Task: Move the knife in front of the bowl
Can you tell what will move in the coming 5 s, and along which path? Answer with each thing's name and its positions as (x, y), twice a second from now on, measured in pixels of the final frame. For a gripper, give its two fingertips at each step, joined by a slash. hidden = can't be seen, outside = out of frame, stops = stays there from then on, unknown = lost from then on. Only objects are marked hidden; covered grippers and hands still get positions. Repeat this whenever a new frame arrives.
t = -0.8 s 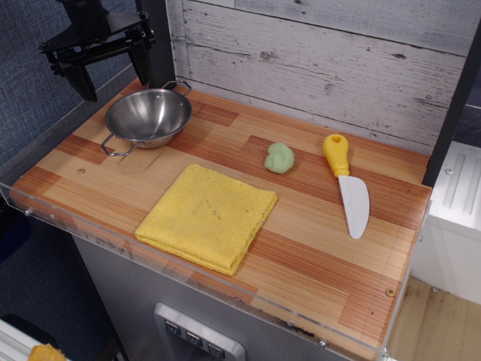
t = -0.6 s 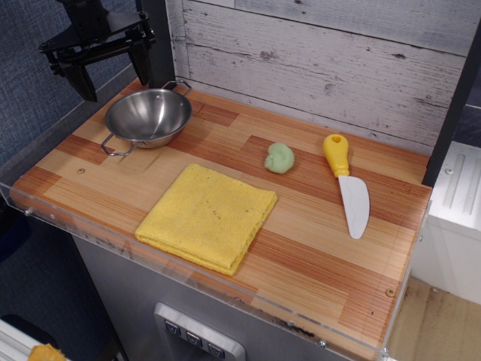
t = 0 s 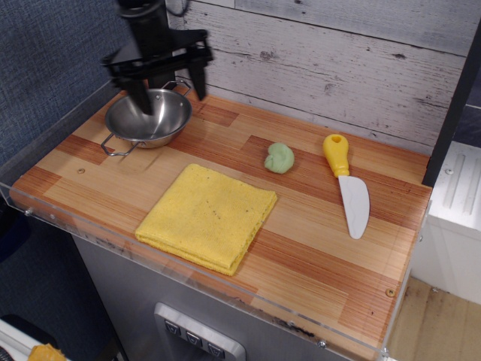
toy knife with yellow handle: (348, 186) (348, 186) (348, 186) (347, 185) (343, 180) (340, 175) (289, 150) (218, 131) (144, 150) (110, 165) (88, 187)
small green toy: (280, 158) (280, 158) (280, 158) (298, 155) (297, 156) (296, 158) stops
black robot gripper: (149, 114)/(201, 99) (221, 126)/(274, 115) (273, 141)/(326, 135) (306, 148)/(358, 145) (309, 149)/(353, 146) (311, 149)/(348, 148) (257, 127)/(293, 123) (182, 112)/(218, 104) (101, 142)/(134, 129) (64, 160)/(95, 147) (41, 183)/(72, 169)

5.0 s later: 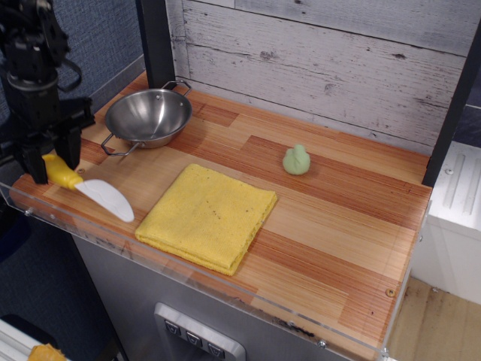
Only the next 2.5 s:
toy knife with yellow handle: (88, 187) (95, 196) stops
black robot gripper: (41, 183)/(72, 169) (51, 191)/(82, 177) (42, 193)/(82, 175) (40, 181)/(83, 163) (38, 126)/(90, 105) (37, 82)/(95, 59)

